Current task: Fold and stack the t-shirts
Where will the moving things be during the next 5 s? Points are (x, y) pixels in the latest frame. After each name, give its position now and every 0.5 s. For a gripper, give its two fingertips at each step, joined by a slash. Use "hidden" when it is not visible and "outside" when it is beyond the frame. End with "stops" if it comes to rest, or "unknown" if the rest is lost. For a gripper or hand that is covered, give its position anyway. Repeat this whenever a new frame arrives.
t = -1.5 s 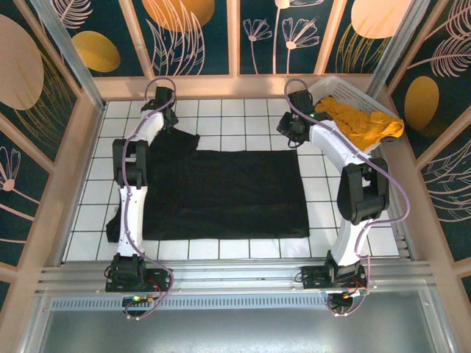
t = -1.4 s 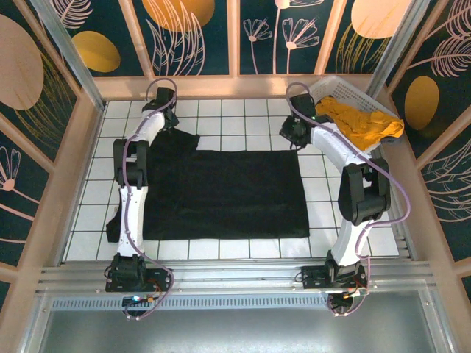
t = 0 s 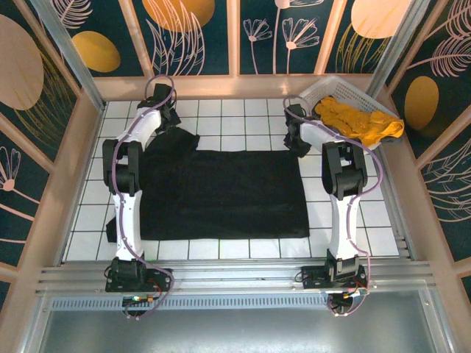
black t-shirt: (210, 190) (210, 190) (210, 190) (210, 195) (209, 204) (209, 209) stops
left gripper: (169, 132)/(165, 131) (167, 133)/(164, 132) (165, 134)/(163, 133) (156, 151)/(153, 150) (143, 180)/(140, 180) (137, 203)/(134, 204) (135, 220)/(132, 221) (136, 228)/(133, 228) (139, 234)/(135, 235) (150, 233)/(144, 238) (163, 215)/(144, 235)
right gripper: (291, 151)/(299, 157) (292, 152)/(298, 156) (293, 153)/(297, 155) (295, 159)/(298, 161) (300, 174)/(302, 176) (302, 191)/(305, 193) (304, 201)/(307, 202) (299, 196)/(310, 202) (295, 192)/(310, 201) (292, 192)/(308, 200) (281, 188)/(297, 197)

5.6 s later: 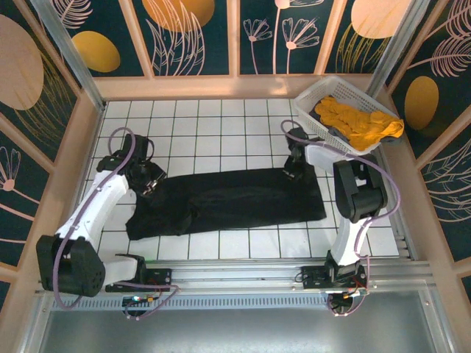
left gripper: (163, 181)/(146, 195) (219, 194)/(213, 205) (215, 213)/(202, 220) (213, 217)/(204, 223) (211, 219)/(205, 223) (211, 218)/(206, 221) (209, 209)/(197, 215) (190, 205)/(174, 216) (170, 216)/(158, 225) (165, 215)/(161, 218) (162, 204)/(159, 207)
right gripper: (286, 173)/(300, 180) (277, 158)/(292, 168) (279, 169)/(295, 179) (280, 170)/(297, 180) (280, 171)/(297, 181) (280, 171)/(297, 181) (280, 172)/(297, 182) (265, 177)/(282, 186) (244, 179)/(261, 188) stops

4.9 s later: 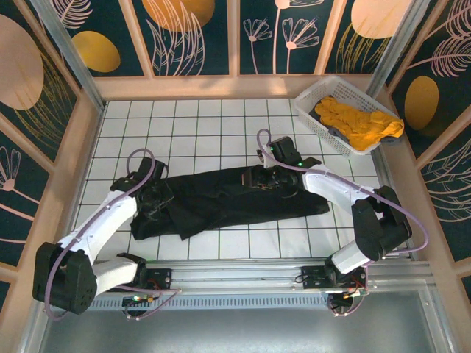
black t-shirt: (228, 199) (229, 199) (229, 199) (229, 199) (229, 199) (228, 181) (233, 175) (236, 175) (239, 176) (236, 176) (235, 174)
left gripper: (163, 207)/(159, 209) (160, 196)/(157, 197) (160, 193)/(156, 196) (166, 180)/(148, 191) (184, 199)/(171, 215) (193, 152)/(181, 166) (210, 134)/(197, 147) (211, 172)/(196, 184) (212, 210)/(194, 220) (215, 237)/(199, 245) (212, 236)/(209, 239)
right gripper: (244, 178)/(261, 188) (248, 176)/(265, 185) (263, 171)/(280, 182) (284, 171)/(300, 179) (292, 171)/(305, 179) (283, 191)/(297, 198) (267, 219)/(281, 224) (267, 227)/(279, 231) (268, 235)/(276, 238) (261, 242)/(264, 245) (257, 237)/(260, 240)

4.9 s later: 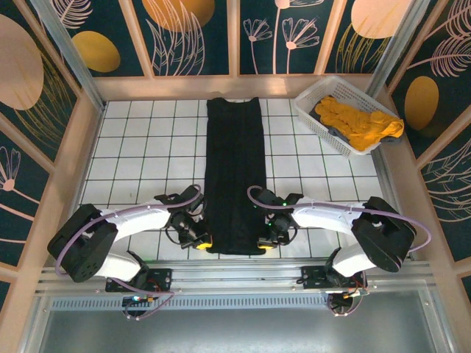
black t-shirt: (235, 177) (234, 163) (233, 152) (233, 149) (233, 149) (233, 148) (233, 147) (233, 146) (234, 160) (233, 152) (235, 143)
left gripper: (211, 244)/(208, 247) (213, 205)/(211, 208) (215, 174)/(213, 177) (219, 159)/(206, 168) (213, 164)/(195, 177) (210, 185)/(197, 198) (209, 182)/(201, 190) (208, 179)/(205, 182) (206, 187)/(204, 190) (204, 148)/(202, 151) (216, 115)/(206, 126)
right gripper: (258, 245)/(261, 248) (254, 206)/(257, 209) (251, 171)/(253, 174) (249, 156)/(261, 162) (253, 160)/(272, 168) (252, 184)/(269, 192) (255, 183)/(264, 188) (258, 181)/(260, 183) (258, 191)/(260, 194) (256, 154)/(258, 157) (255, 115)/(269, 128)

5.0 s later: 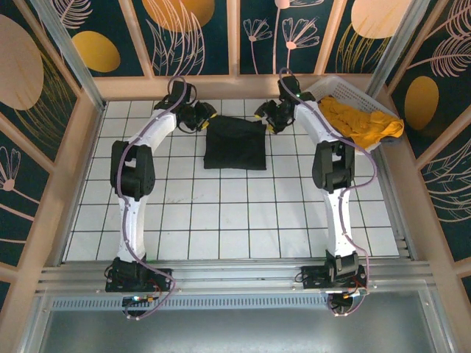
black t-shirt: (235, 143) (235, 143) (235, 143) (235, 143) (222, 134) (150, 129) (135, 126) stops
left gripper: (216, 115)/(206, 126) (233, 145)/(223, 161) (240, 158)/(233, 178) (239, 161)/(237, 173) (215, 149)/(215, 155) (145, 142)/(146, 148) (135, 135)/(135, 141) (135, 130)/(132, 153) (130, 130)/(122, 152) (134, 170)/(102, 179) (141, 168)/(108, 177)
right gripper: (255, 115)/(269, 128) (261, 140)/(277, 153) (269, 146)/(283, 160) (276, 145)/(289, 160) (280, 146)/(292, 160) (276, 147)/(288, 161) (271, 145)/(284, 157) (271, 131)/(284, 145) (291, 121)/(310, 133) (319, 163)/(355, 169) (320, 164)/(360, 173)

